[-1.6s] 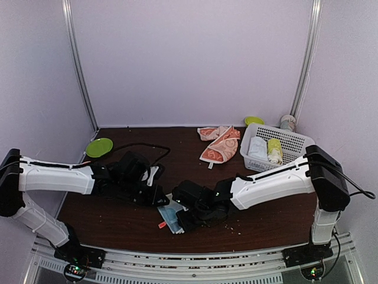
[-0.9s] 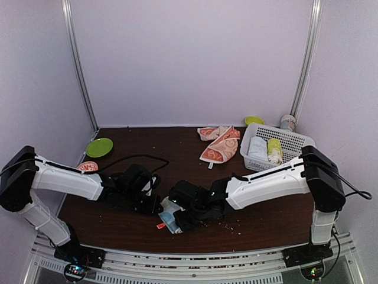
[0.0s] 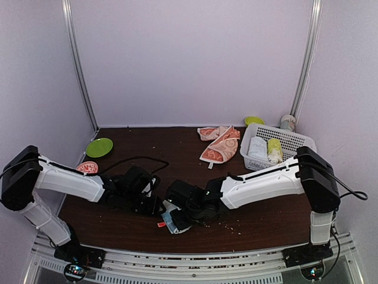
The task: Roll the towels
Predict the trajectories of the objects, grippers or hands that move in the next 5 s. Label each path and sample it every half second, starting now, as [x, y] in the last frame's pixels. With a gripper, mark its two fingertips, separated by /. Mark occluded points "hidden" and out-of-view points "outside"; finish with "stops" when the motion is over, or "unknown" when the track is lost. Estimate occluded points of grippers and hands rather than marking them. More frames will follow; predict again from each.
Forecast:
robot's left gripper: [158, 211]/[166, 212] [146, 206]/[158, 207] [161, 202]/[167, 203] [168, 202]/[168, 202] stops
robot's right gripper: [175, 223]/[181, 220] [174, 223]/[181, 220] [174, 223]/[180, 220] [173, 223]/[181, 219] [169, 215]/[177, 212] [173, 222]/[179, 220] [169, 208]/[190, 203] [175, 209]/[191, 207] [170, 212]/[188, 210] [165, 214]/[182, 213] [162, 216]/[181, 214]

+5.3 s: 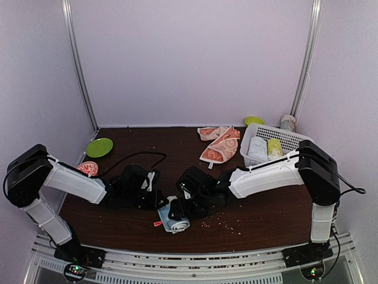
blue towel with red tag: [173, 215] [173, 215] [172, 216] [166, 218] [165, 218] [162, 219] [159, 219] [158, 221] [158, 222] [225, 162] [275, 134]
robot's left gripper: [167, 204]/[167, 204] [167, 204]/[167, 204] [166, 204]/[166, 204] [163, 206]/[163, 206] [153, 208]/[161, 207] [132, 210]/[141, 209] [120, 214]/[129, 213] [116, 215]/[124, 213] [115, 218]/[123, 216] [118, 217]/[127, 216] [135, 206]/[146, 206]
robot's right gripper: [170, 216]/[187, 215] [167, 211]/[184, 213] [165, 212]/[180, 213] [160, 218]/[172, 217] [158, 219]/[170, 218] [152, 220]/[170, 217] [149, 222]/[166, 217] [150, 225]/[165, 217] [155, 223]/[158, 221] [216, 158]/[219, 157] [276, 135]/[279, 135]

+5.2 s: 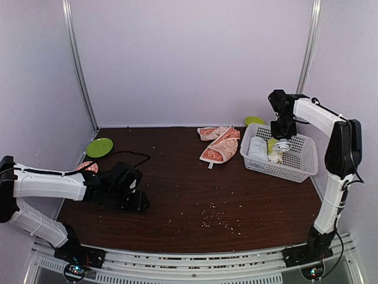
blue towel with red tag: [282, 137] [291, 141] [287, 145] [286, 147] [287, 149] [288, 151] [288, 154] [289, 155] [289, 155] [288, 156] [284, 154]
robot's left gripper: [139, 205]/[149, 205] [147, 204]/[157, 205] [152, 204]/[162, 206] stops
robot's right gripper: [280, 139]/[283, 139] [292, 145]/[294, 145] [288, 148]/[291, 148] [288, 151]/[290, 151] [287, 152]/[290, 152] [287, 154]/[290, 154] [282, 155]/[294, 154] [286, 143]/[299, 143] [298, 147]/[303, 147] [294, 156]/[298, 156] [285, 155]/[290, 156]

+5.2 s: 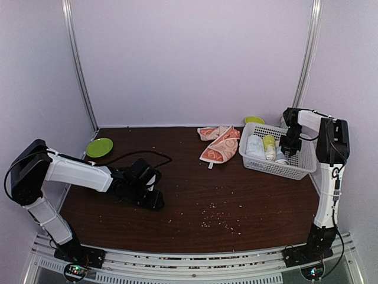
orange bunny-print towel: [220, 144] [220, 144] [220, 144] [220, 144] [220, 144] [220, 144] [220, 144] [220, 144] [215, 150] [193, 173] [201, 205]
robot's left gripper: [155, 204]/[164, 206] [154, 204]/[164, 205] [153, 202]/[163, 205] [170, 162]/[189, 163] [187, 150]/[202, 149] [155, 165]/[171, 164] [141, 167]/[157, 165] [140, 170]/[156, 169] [141, 169]/[156, 168] [124, 159]/[140, 157] [114, 184]/[130, 182]
robot's right gripper: [284, 155]/[289, 156] [285, 152]/[294, 154] [290, 139]/[301, 142] [264, 125]/[276, 129] [236, 158]/[247, 160] [213, 155]/[225, 156] [215, 155]/[227, 155] [222, 156]/[231, 156] [224, 160]/[225, 160] [197, 171]/[197, 171] [227, 219]/[240, 213]

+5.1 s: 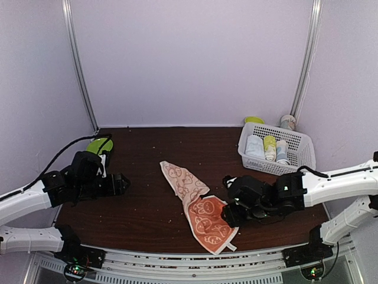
orange bunny-print towel: [201, 208] [202, 208] [203, 208] [203, 208] [199, 164] [204, 192] [208, 223] [210, 232] [211, 232] [212, 231] [201, 221]
robot's left gripper: [114, 185]/[129, 182] [114, 188]/[130, 186] [119, 189]/[135, 188] [121, 187]/[137, 185] [112, 172]/[128, 169] [108, 170]/[125, 167] [133, 191]/[149, 193] [131, 224]/[147, 229] [132, 247]/[148, 253] [145, 254]/[146, 254] [116, 149]/[116, 149]
robot's right gripper: [222, 217]/[236, 210] [222, 207]/[237, 200] [234, 201]/[249, 200] [232, 200]/[237, 200] [198, 142]/[198, 142] [230, 178]/[230, 178] [239, 182]/[239, 182] [245, 194]/[245, 194] [249, 192]/[249, 191] [251, 193]/[251, 193] [261, 132]/[261, 132]

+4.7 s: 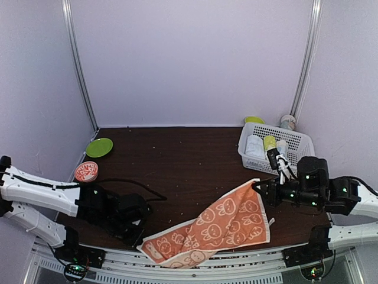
orange bunny-print towel: [213, 229] [195, 217] [185, 213] [195, 203] [191, 198] [189, 198] [189, 198] [189, 199] [188, 200] [188, 195] [186, 187]
robot's left gripper: [141, 242]/[141, 242] [114, 164]/[114, 164] [121, 218]/[121, 218] [121, 215]/[121, 215] [123, 209]/[123, 209] [125, 208]/[125, 208] [125, 206]/[126, 206] [120, 206]/[130, 207] [119, 227]/[131, 226] [132, 226]/[132, 226] [108, 167]/[108, 167]
robot's right gripper: [253, 185]/[253, 185] [260, 149]/[260, 149] [255, 195]/[255, 194] [248, 167]/[248, 167] [243, 176]/[255, 176] [246, 203]/[257, 202] [244, 205]/[249, 204] [250, 202]/[250, 202] [251, 205]/[251, 205] [251, 204]/[251, 204] [269, 151]/[269, 151]

